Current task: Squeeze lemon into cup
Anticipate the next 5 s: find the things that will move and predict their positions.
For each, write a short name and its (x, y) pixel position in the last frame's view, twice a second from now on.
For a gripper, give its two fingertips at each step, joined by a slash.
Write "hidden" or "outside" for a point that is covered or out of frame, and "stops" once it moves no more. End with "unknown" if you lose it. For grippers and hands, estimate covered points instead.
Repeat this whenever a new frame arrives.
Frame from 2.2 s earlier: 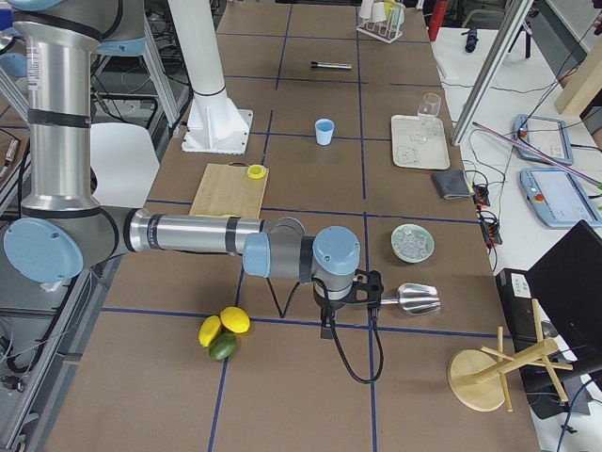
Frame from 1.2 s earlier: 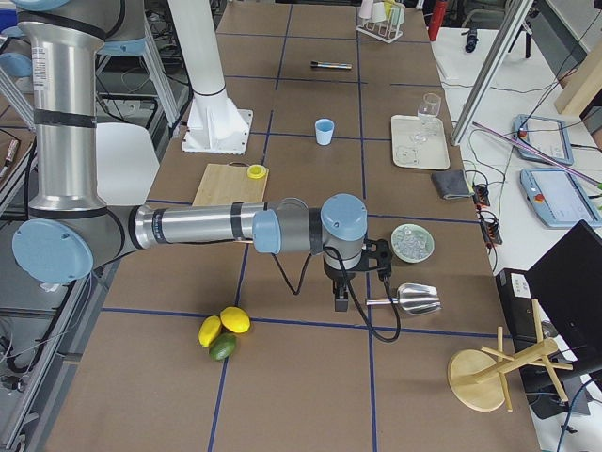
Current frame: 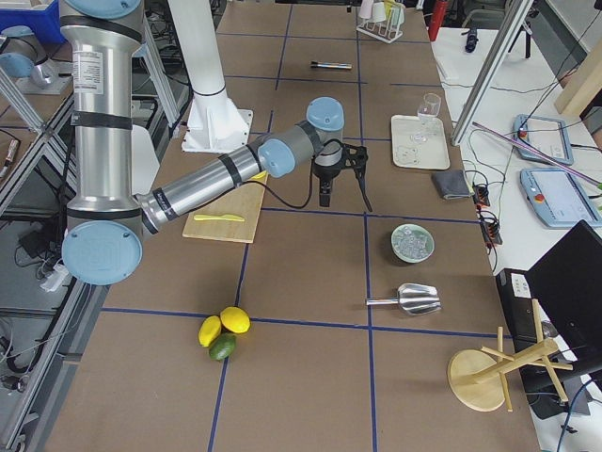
robot's right gripper: (328, 179)/(325, 205) (303, 155)/(301, 177) (277, 150)/(275, 170) (263, 157)/(262, 175) (257, 162)/(256, 179) (256, 163)/(256, 180) (256, 164)/(256, 180) (256, 167)/(256, 178) (257, 165)/(256, 176) (258, 165)/(258, 171) (260, 162)/(260, 168)

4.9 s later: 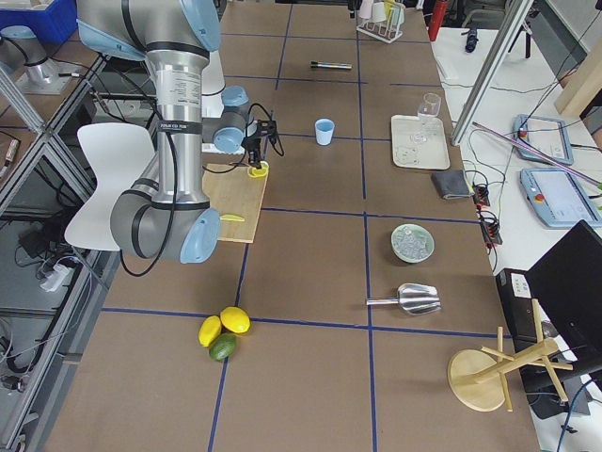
yellow lemon slice: (262, 167) (269, 160) (277, 154) (298, 134) (313, 124) (324, 117) (326, 120) hidden hidden hidden hidden
robot's left gripper: (357, 12)/(352, 19) (357, 11)/(352, 19) (357, 11)/(352, 19) (358, 11)/(353, 19) (359, 11)/(354, 19) (359, 11)/(354, 19) (359, 11)/(354, 19) (359, 11)/(354, 19) (360, 13)/(355, 20) (354, 33)/(351, 41) (345, 45)/(343, 54)
robot's right gripper: (260, 163)/(259, 169) (264, 157)/(264, 165) (274, 149)/(273, 157) (298, 129)/(297, 136) (315, 120)/(314, 127) (324, 113)/(323, 119) (326, 117)/(325, 123) (326, 116)/(324, 127) (330, 111)/(328, 127) (347, 129)/(346, 145) (360, 167)/(365, 186)

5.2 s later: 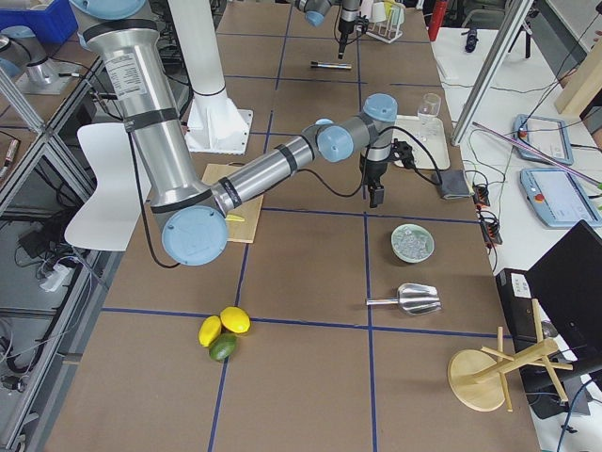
steel muddler with black tip: (331, 65) (331, 65) (331, 65) (331, 65) (331, 65) (331, 65) (341, 58) (354, 50) (366, 42) (371, 43) (373, 46)
robot's left gripper: (342, 50)/(339, 59) (336, 59)/(333, 68) (335, 61)/(333, 71) (336, 62)/(334, 72) (335, 64)/(334, 72) (334, 67)/(334, 70) (338, 62)/(338, 65) (354, 47)/(353, 51) (371, 40)/(371, 44) (377, 42)/(376, 46) (379, 42)/(378, 46)
robot's right gripper: (365, 184)/(372, 205) (366, 207)/(373, 233) (365, 208)/(372, 235) (366, 208)/(373, 235) (366, 207)/(373, 234) (366, 206)/(373, 233) (366, 206)/(373, 233) (367, 208)/(374, 236) (367, 209)/(374, 237) (363, 219)/(368, 247) (363, 226)/(367, 255)

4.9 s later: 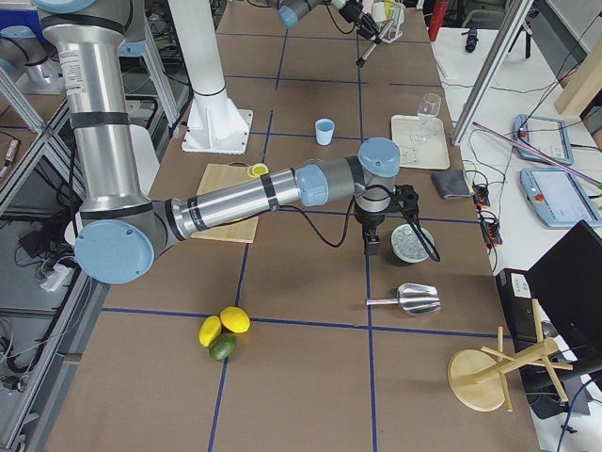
steel muddler with black tip: (374, 44) (366, 55) (357, 66) (349, 73) (343, 80) (340, 86) (336, 93) (334, 98) (332, 103) (331, 107) (331, 110)
robot's left gripper: (380, 41)/(379, 44) (370, 51)/(369, 53) (363, 61)/(362, 64) (356, 69)/(355, 72) (349, 76)/(347, 79) (347, 81)/(346, 85) (342, 90)/(340, 94) (337, 94)/(335, 98) (336, 98)/(334, 102) (336, 102)/(334, 106) (336, 106)/(334, 109)
robot's right gripper: (363, 225)/(368, 253) (355, 244)/(358, 274) (345, 275)/(345, 308) (342, 280)/(342, 315) (343, 279)/(343, 314) (342, 281)/(342, 315) stops

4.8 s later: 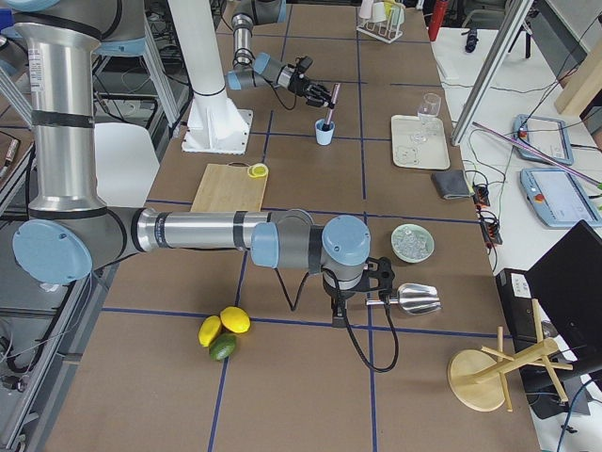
steel muddler with black tip: (331, 108) (330, 112) (329, 115) (328, 106) (327, 95) (331, 75) (334, 56) (324, 47) (316, 40) (320, 40) (323, 40)
robot's left gripper: (336, 104)/(334, 108) (336, 108)/(333, 111) (334, 109)/(332, 113) (333, 105)/(331, 109) (333, 92)/(329, 96) (340, 67)/(336, 71) (340, 53)/(335, 57) (330, 43)/(326, 46) (322, 40)/(317, 42) (326, 37)/(322, 39) (329, 41)/(327, 44)

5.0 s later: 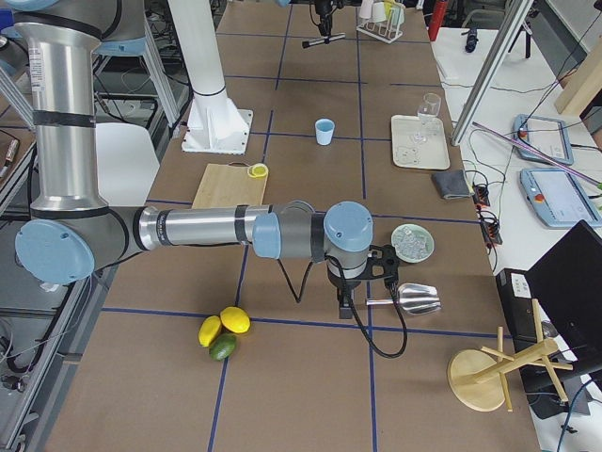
steel muddler with black tip: (324, 40) (326, 48) (329, 56) (330, 61) (329, 64) stops
robot's left gripper: (329, 42)/(327, 45) (325, 50)/(324, 53) (330, 57)/(330, 60) (334, 62)/(334, 66) (332, 65)/(332, 69) (331, 67)/(331, 71) (332, 63)/(331, 73) (338, 55)/(337, 66) (349, 39)/(349, 49) (359, 16)/(356, 26) (352, 1)/(348, 10)
robot's right gripper: (344, 276)/(345, 311) (343, 274)/(344, 308) (343, 272)/(344, 307) (343, 271)/(345, 306) (343, 271)/(344, 306) (343, 271)/(345, 306) (344, 270)/(346, 305) (344, 270)/(345, 304) (344, 269)/(346, 304) (340, 274)/(340, 309) (335, 284)/(333, 319)

